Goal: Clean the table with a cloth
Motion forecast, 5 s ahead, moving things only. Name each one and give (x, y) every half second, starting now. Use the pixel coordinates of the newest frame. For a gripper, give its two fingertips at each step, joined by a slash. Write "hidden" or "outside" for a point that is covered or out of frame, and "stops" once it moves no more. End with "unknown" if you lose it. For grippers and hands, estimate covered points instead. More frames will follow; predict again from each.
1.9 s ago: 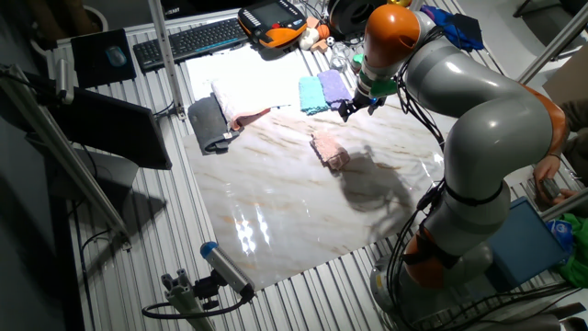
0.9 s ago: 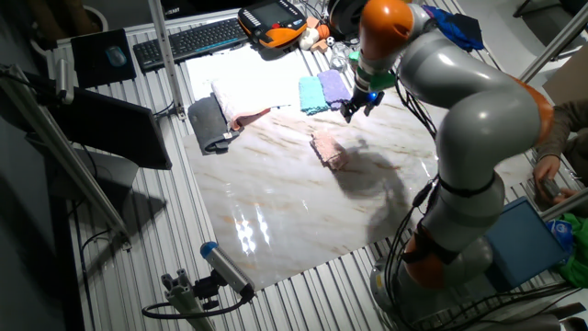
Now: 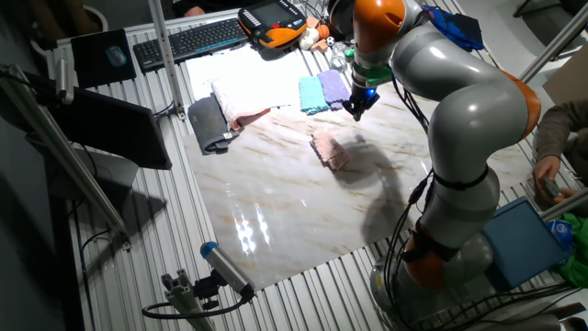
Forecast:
gripper: (355, 120)/(355, 119) (355, 120)/(355, 120) (355, 120)/(355, 120) (355, 119)/(355, 119) (335, 126)/(344, 125) (323, 129)/(335, 127) (317, 135)/(334, 132) (318, 138)/(331, 134) (320, 141)/(332, 137) (321, 144)/(333, 140) (322, 146)/(330, 142)

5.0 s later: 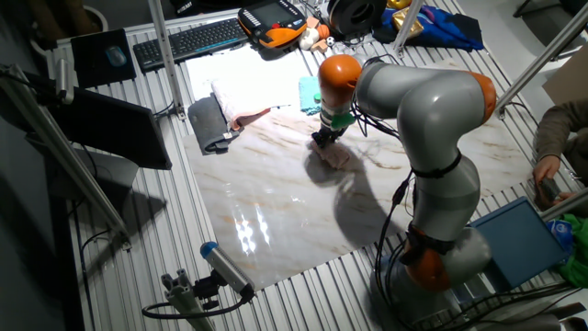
pink cloth: (332, 152) (336, 150) (341, 145) (346, 142) (351, 140) (355, 138) (356, 138) (355, 138) (362, 137) (369, 135) (377, 134)
gripper: (322, 146)/(330, 142) (327, 142)/(329, 141) (333, 138)/(335, 137) (338, 135)/(340, 134) (342, 133)/(344, 132) (349, 130)/(351, 129) (348, 131)/(351, 130) (348, 131)/(351, 130) (355, 128)/(357, 128) (364, 129)/(366, 128) (371, 128)/(373, 127)

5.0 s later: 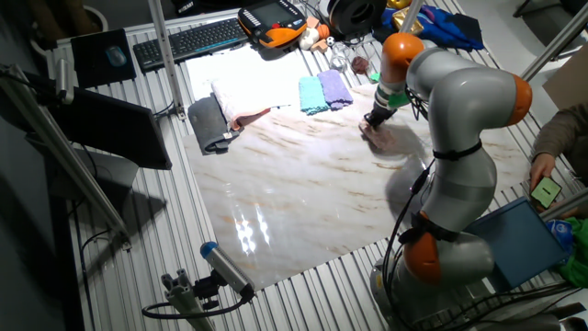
pink cloth: (377, 134) (380, 132) (380, 130) (380, 130) (383, 133) (384, 135) (381, 139) (374, 145) (369, 148) (364, 150) (358, 150)
gripper: (371, 127)/(374, 127) (374, 126)/(377, 125) (374, 124)/(376, 123) (372, 121)/(374, 120) (379, 125)/(381, 124) (379, 129)/(381, 129) (373, 134)/(375, 133) (366, 139)/(368, 139) (360, 143)/(362, 143) (354, 145)/(357, 145) (349, 144)/(351, 144)

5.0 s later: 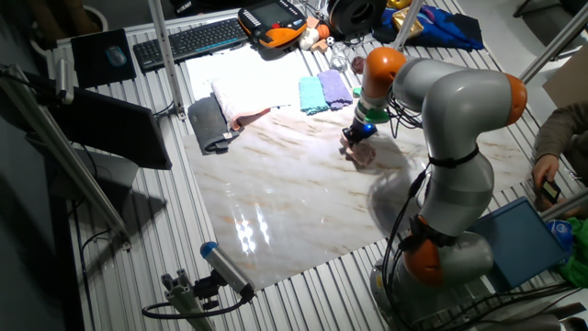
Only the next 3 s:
pink cloth: (358, 150) (350, 148) (346, 143) (343, 144) stops
gripper: (350, 145)/(353, 145) (344, 143)/(347, 143) (341, 136)/(343, 136) (337, 134)/(340, 134) (333, 135)/(340, 135) (336, 133)/(348, 132) (350, 124)/(353, 124)

